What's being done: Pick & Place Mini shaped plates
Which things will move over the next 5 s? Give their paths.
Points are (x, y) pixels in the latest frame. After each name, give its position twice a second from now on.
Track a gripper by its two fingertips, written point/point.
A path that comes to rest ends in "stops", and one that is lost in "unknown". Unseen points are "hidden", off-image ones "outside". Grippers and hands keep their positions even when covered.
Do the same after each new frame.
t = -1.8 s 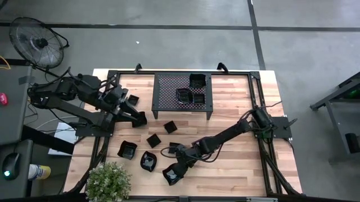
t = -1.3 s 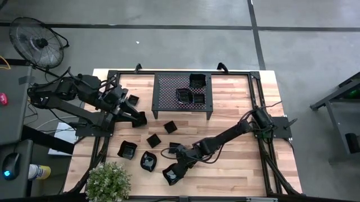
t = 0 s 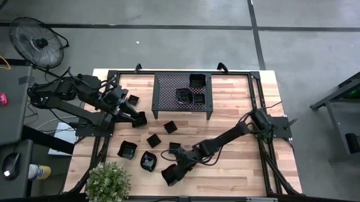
black wavy square plate: (171, 175) (176, 169) (187, 151) (203, 118) (205, 87) (201, 77) (199, 78) (198, 80) stops
robot's left gripper: (138, 116)/(136, 121) (139, 115)/(136, 120) (140, 113)/(137, 118) (141, 107)/(140, 112) (145, 97)/(145, 101) (148, 95)/(149, 99) stops
robot's right gripper: (177, 173)/(177, 173) (182, 167)/(182, 167) (193, 151)/(193, 151) (210, 116)/(210, 116) (212, 82)/(212, 82) (205, 80)/(205, 80) (204, 79)/(204, 79) (204, 80)/(204, 80) (204, 78)/(207, 78) (213, 73)/(216, 73) (224, 89)/(227, 87)

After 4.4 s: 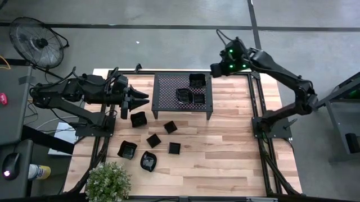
small black square dish: (174, 148) (174, 148) (174, 148) (174, 148) (174, 148) (174, 148) (175, 149) (175, 149) (181, 142) (191, 131) (201, 119)
robot's left gripper: (148, 96)/(149, 100) (148, 96)/(149, 100) (148, 102)/(148, 107) (145, 110)/(144, 115) (136, 109)/(135, 114) (132, 107)/(130, 113) stops
robot's right gripper: (210, 74)/(213, 74) (222, 84)/(225, 82) (222, 110)/(225, 108) (200, 141)/(205, 140) (181, 155)/(186, 155) (177, 149)/(182, 149) (177, 150)/(181, 150) (179, 150)/(180, 150) (180, 151)/(180, 151) (194, 137)/(194, 137) (207, 118)/(207, 118)

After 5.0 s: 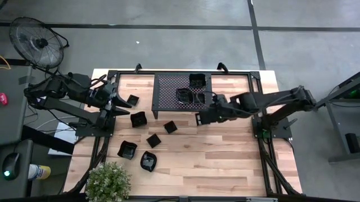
small black square dish: (201, 119) (203, 106) (206, 96) (205, 93) (200, 94) (198, 94) (198, 95) stops
robot's right gripper: (207, 118)/(207, 118) (208, 106)/(208, 106) (211, 98)/(211, 98) (209, 96)/(209, 96) (205, 97)/(205, 97) (202, 97)/(202, 97) (204, 98)/(204, 98) (203, 98)/(205, 98) (202, 97)/(204, 97) (202, 96)/(203, 96) (204, 95)/(207, 94)

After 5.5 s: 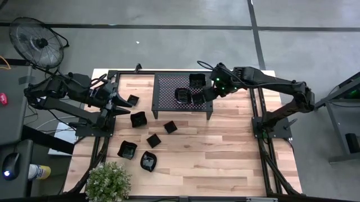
robot's left gripper: (132, 106)/(130, 112) (135, 106)/(135, 111) (143, 114)/(143, 119) (146, 124)/(148, 127) (148, 137)/(152, 139) (145, 152)/(150, 153) (145, 156)/(150, 157) (141, 153)/(146, 154) (143, 155)/(147, 156) stops
robot's right gripper: (207, 96)/(213, 94) (216, 97)/(221, 95) (219, 104)/(224, 101) (220, 108)/(225, 104) (228, 113)/(232, 108) (230, 118)/(233, 112) (231, 120)/(233, 114) stops

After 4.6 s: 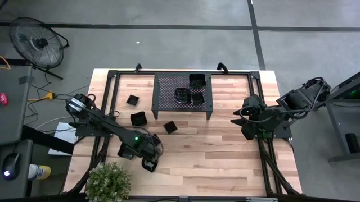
black rounded plate: (150, 162) (152, 161) (152, 166) (155, 168) (166, 155) (179, 133) (182, 123) (182, 115) (181, 105) (181, 94) (182, 94)
robot's left gripper: (144, 155)/(148, 157) (145, 157)/(149, 158) (147, 159)/(147, 159) (149, 160)/(149, 160) (160, 148)/(160, 148) (172, 125)/(172, 125) (174, 116)/(174, 116) (174, 108)/(174, 108) (173, 97)/(173, 97) (172, 89)/(172, 89) (173, 87)/(173, 87)
robot's right gripper: (231, 121)/(233, 114) (231, 121)/(233, 114) (231, 121)/(233, 114) (235, 118)/(236, 112) (239, 113)/(241, 107) stops

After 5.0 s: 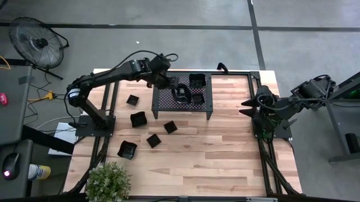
robot's left gripper: (173, 87)/(173, 87) (174, 87)/(174, 87) (174, 87)/(174, 87) (174, 87)/(174, 87) (176, 88)/(176, 88) (175, 88)/(176, 88) (176, 86)/(179, 86) (170, 88)/(173, 89) (155, 99)/(157, 101) (143, 105)/(145, 108) (140, 106)/(141, 108)
robot's right gripper: (239, 111)/(241, 105) (239, 111)/(241, 105) (239, 110)/(241, 104) (239, 110)/(241, 104) (239, 110)/(241, 104) (239, 110)/(241, 104) (239, 111)/(241, 105) (237, 112)/(240, 106) (224, 121)/(227, 114) (205, 134)/(207, 126) (189, 143)/(189, 135)

